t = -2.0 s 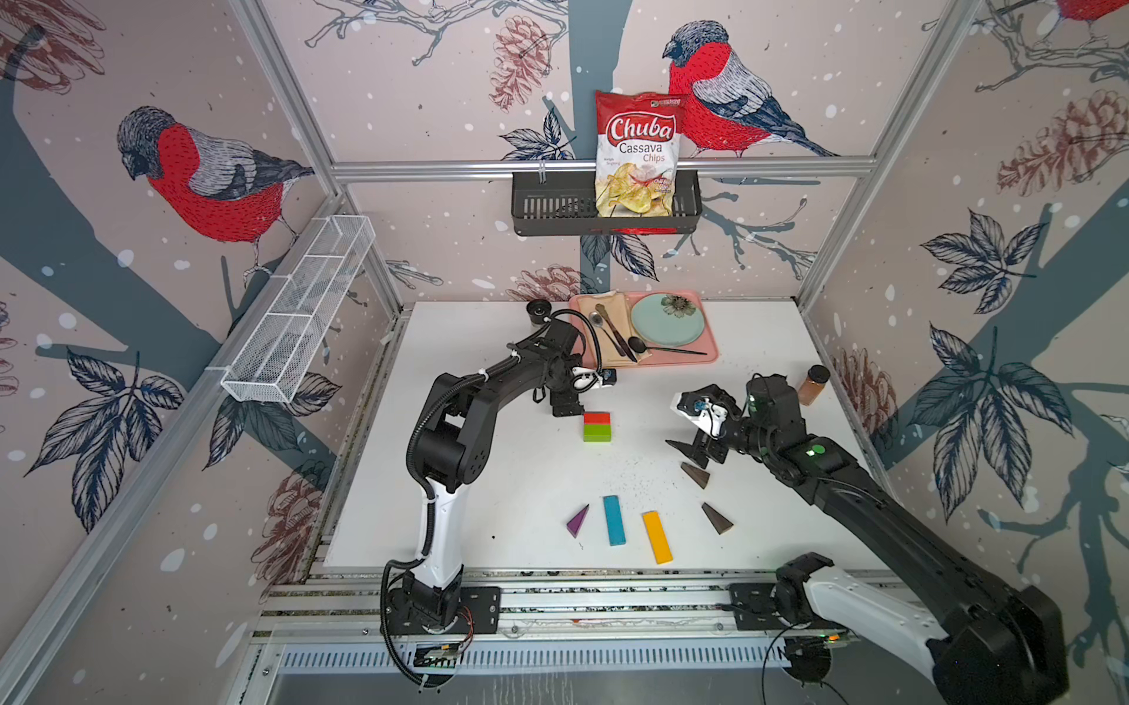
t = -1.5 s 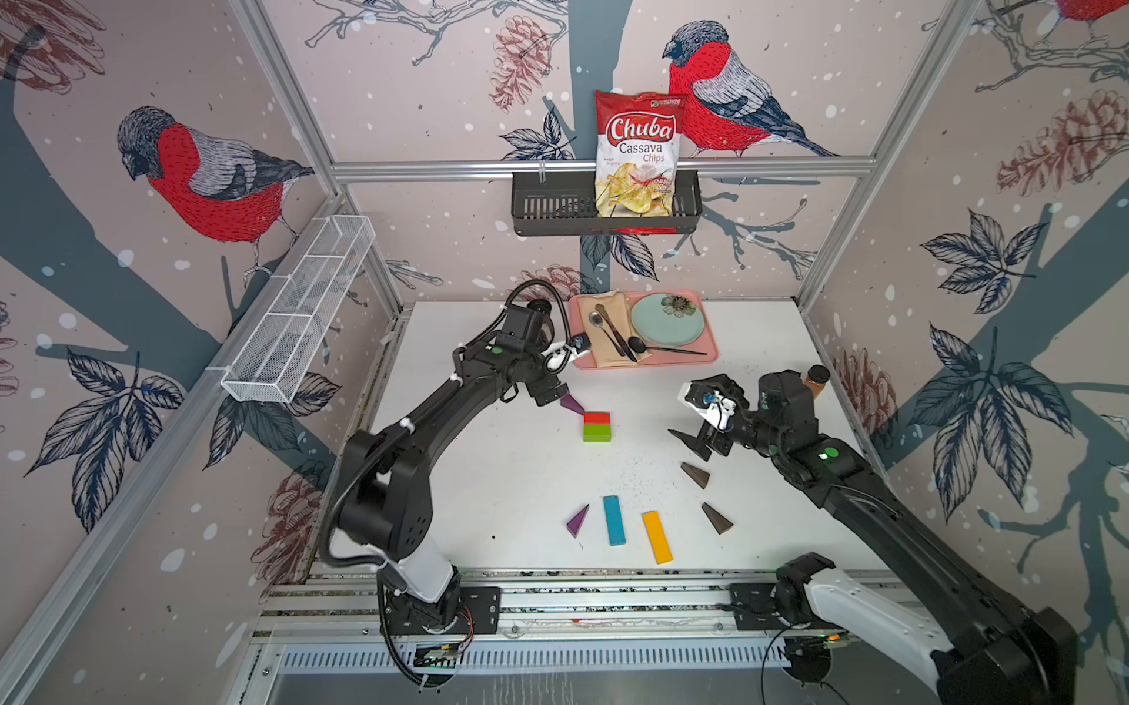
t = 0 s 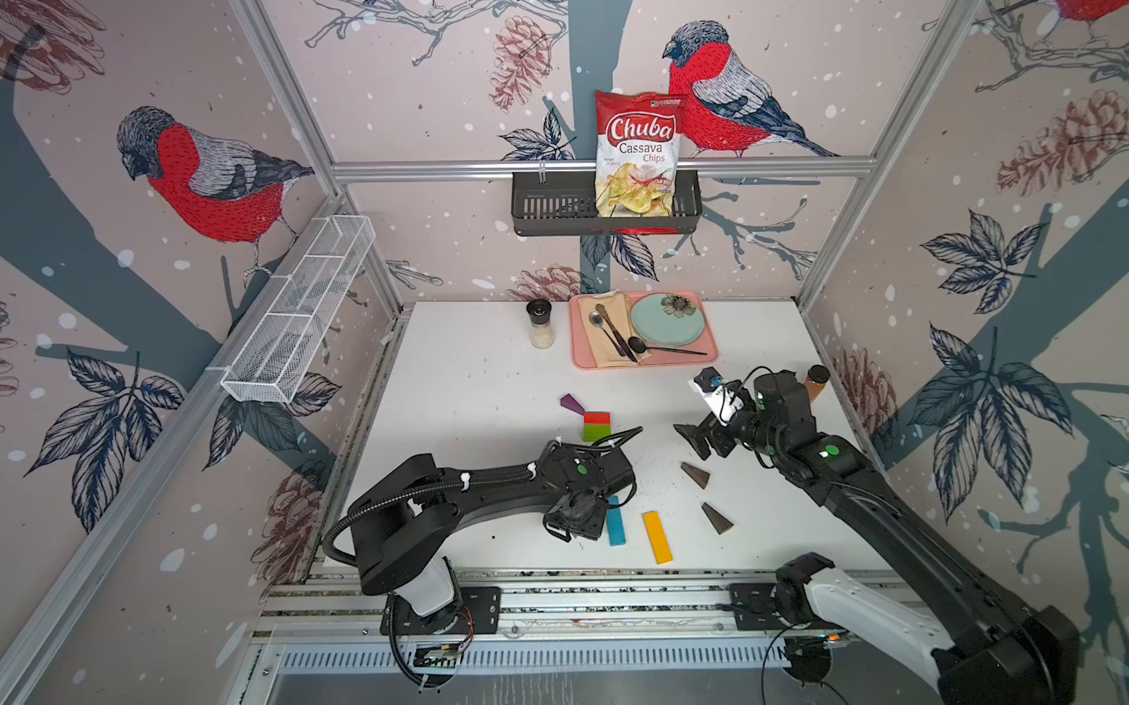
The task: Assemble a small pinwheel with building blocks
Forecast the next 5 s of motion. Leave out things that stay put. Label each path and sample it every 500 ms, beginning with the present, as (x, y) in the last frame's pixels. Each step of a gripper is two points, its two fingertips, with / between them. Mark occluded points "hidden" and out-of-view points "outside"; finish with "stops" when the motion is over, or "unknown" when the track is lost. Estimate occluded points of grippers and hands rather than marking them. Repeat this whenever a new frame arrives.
robot's left gripper: (567, 521)/(591, 528) (568, 522)/(586, 528) (570, 524)/(581, 528) (555, 460)/(566, 464) (552, 435)/(559, 444) stops
robot's right gripper: (676, 426)/(707, 392) (679, 427)/(710, 394) (681, 424)/(714, 392) (689, 409)/(723, 379) (685, 404)/(717, 373) (686, 407)/(718, 376) stops

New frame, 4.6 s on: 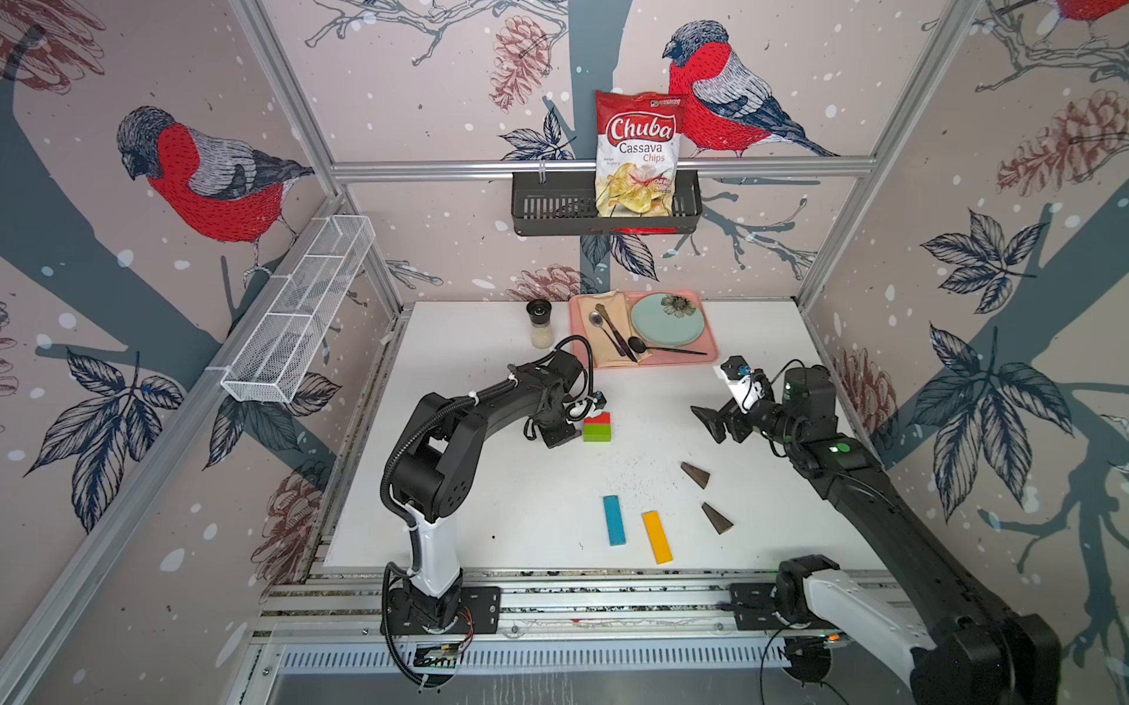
robot's left gripper: (560, 433)/(564, 441) (561, 432)/(565, 441) (561, 428)/(568, 444) (564, 430)/(570, 446) (556, 426)/(566, 445) (555, 417)/(568, 442) (534, 418)/(553, 439) (517, 423)/(541, 439) (511, 426)/(535, 441) stops
robot's right gripper: (693, 407)/(725, 377) (694, 411)/(727, 380) (695, 411)/(728, 381) (695, 412)/(728, 381) (695, 412)/(728, 381) (669, 423)/(694, 394) (644, 417)/(663, 400) (627, 432)/(644, 415) (616, 434)/(633, 417) stops

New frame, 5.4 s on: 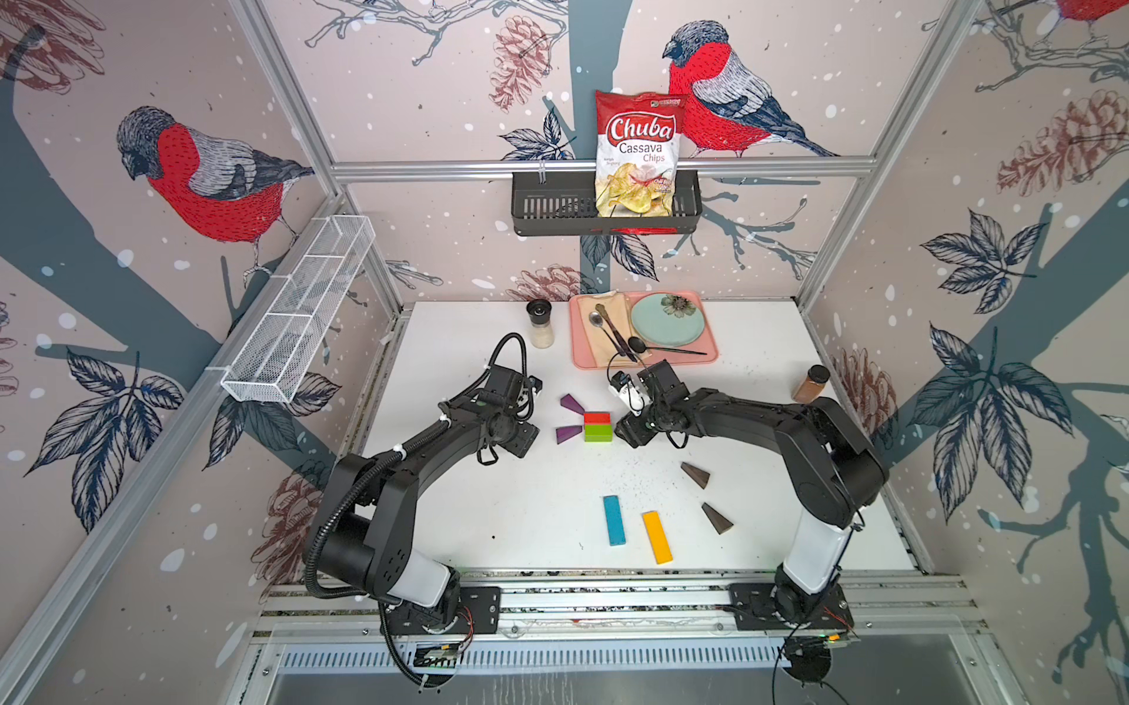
robot's left gripper: (506, 425)/(530, 440) (506, 424)/(530, 440) (507, 426)/(531, 441) (507, 426)/(531, 441) (507, 426)/(531, 441) (508, 427)/(531, 442) (533, 410)/(555, 433) (559, 411)/(582, 451) stops
robot's right gripper: (615, 433)/(634, 416) (615, 432)/(633, 415) (617, 430)/(636, 413) (614, 430)/(633, 412) (613, 430)/(632, 413) (621, 426)/(641, 408) (691, 423)/(713, 404) (689, 451)/(709, 433) (695, 482)/(709, 462) (695, 486)/(706, 470) (697, 486)/(705, 474)

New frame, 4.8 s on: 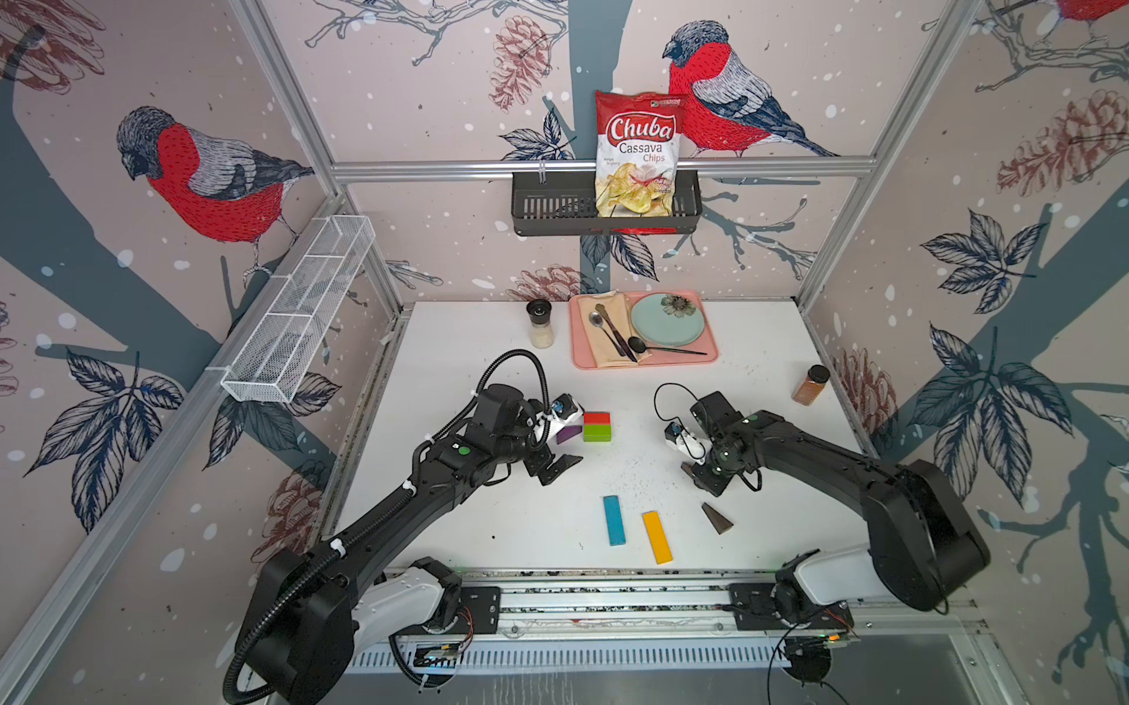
brown wedge block: (697, 474) (697, 472) (690, 465) (663, 405) (637, 388) (624, 399) stops
robot's left gripper: (559, 417)/(580, 458) (558, 417)/(580, 457) (556, 413)/(579, 454) (531, 409)/(562, 440) (516, 410)/(551, 436) stops
robot's right gripper: (697, 486)/(706, 473) (697, 484)/(704, 474) (692, 472)/(698, 464) (666, 408)/(667, 398) (640, 388)/(637, 379) (624, 403)/(619, 394) (621, 404)/(616, 396) (627, 406)/(622, 397) (626, 406)/(619, 393) (641, 416)/(635, 400) (632, 404)/(634, 394)

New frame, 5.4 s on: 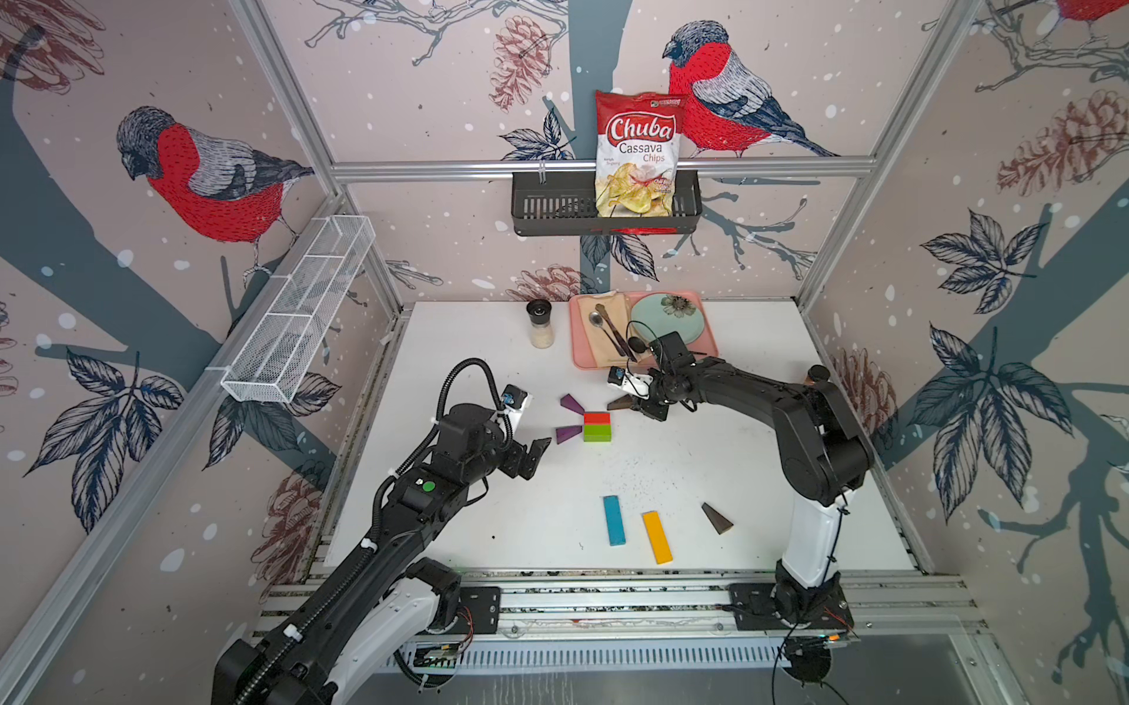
robot's left gripper: (512, 416)/(549, 439) (512, 415)/(549, 439) (512, 414)/(550, 437) (512, 414)/(549, 437) (512, 414)/(550, 438) (513, 415)/(550, 438) (539, 423)/(569, 458) stops
robot's right gripper: (631, 408)/(633, 398) (631, 404)/(634, 396) (629, 401)/(631, 394) (628, 407)/(629, 400) (630, 400)/(632, 391) (645, 389)/(648, 380) (703, 427)/(733, 393) (710, 494)/(714, 463) (727, 536)/(725, 504) stops

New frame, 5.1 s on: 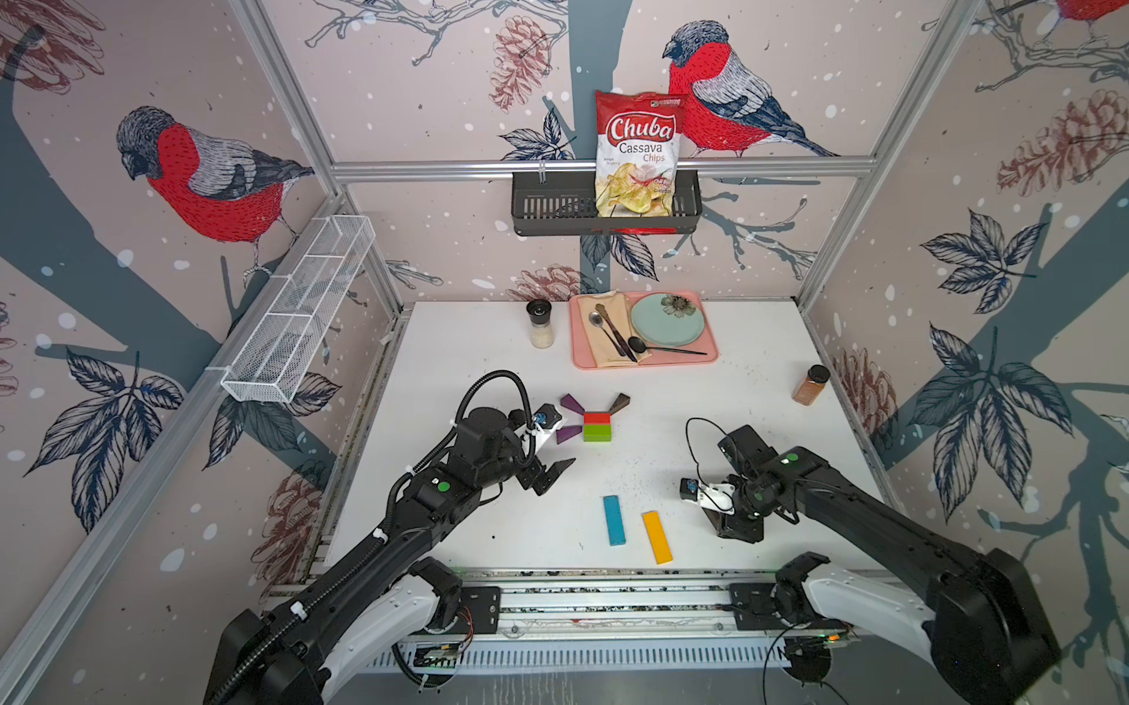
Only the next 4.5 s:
brown wedge block: (718, 518) (715, 517) (706, 509) (682, 481) (646, 440) (634, 435) (631, 439) stops
robot's right gripper: (721, 537)/(722, 511) (722, 532)/(724, 512) (718, 527)/(720, 515) (686, 484)/(687, 473) (652, 446)/(653, 436) (640, 443)/(641, 434) (638, 448)/(638, 439) stops

